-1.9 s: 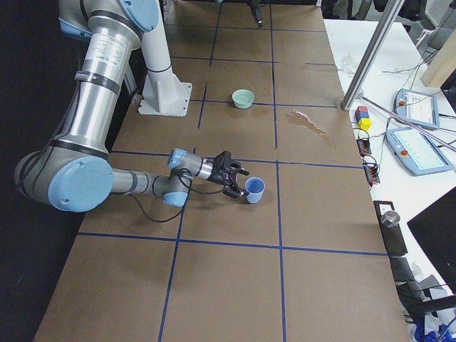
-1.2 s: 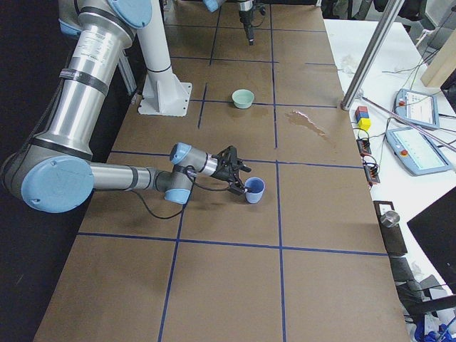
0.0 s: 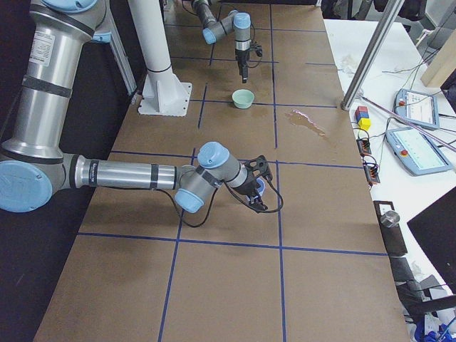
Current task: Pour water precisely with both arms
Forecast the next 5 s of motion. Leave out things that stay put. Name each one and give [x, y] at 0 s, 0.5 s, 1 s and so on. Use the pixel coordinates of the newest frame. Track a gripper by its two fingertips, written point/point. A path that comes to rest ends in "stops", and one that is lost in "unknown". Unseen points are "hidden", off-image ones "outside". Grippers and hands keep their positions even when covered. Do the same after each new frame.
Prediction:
light green bowl: [243, 99] [243, 99] [243, 99] [243, 99] [246, 90] [249, 80] [251, 66] [252, 51] [251, 42] [249, 41] [246, 40]
robot's left gripper: [242, 76]/[245, 83] [241, 82]/[244, 90] [242, 89]/[244, 96] [241, 95]/[241, 96] [244, 93]/[244, 93] [248, 78]/[248, 79] [252, 62]/[252, 62] [253, 47]/[253, 47] [253, 39]/[253, 39] [250, 38]/[250, 38] [247, 37]/[247, 37]
robot's right gripper: [260, 188]/[266, 208] [251, 204]/[259, 225] [244, 211]/[253, 233] [239, 210]/[248, 232] [237, 206]/[245, 228] stops

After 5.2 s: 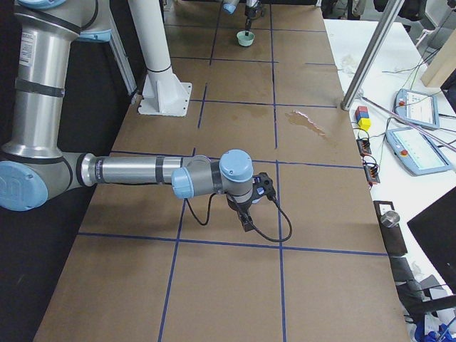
robot's left gripper: [247, 37]/[247, 37] [248, 35]/[248, 36] [258, 17]/[257, 21] [262, 1]/[260, 6] outside outside outside outside stops
robot's right gripper: [237, 204]/[246, 227] [237, 203]/[246, 226] [237, 203]/[244, 226] [234, 205]/[239, 229] [233, 207]/[237, 231] [232, 209]/[235, 232] [232, 207]/[234, 231] [229, 206]/[232, 230] stops

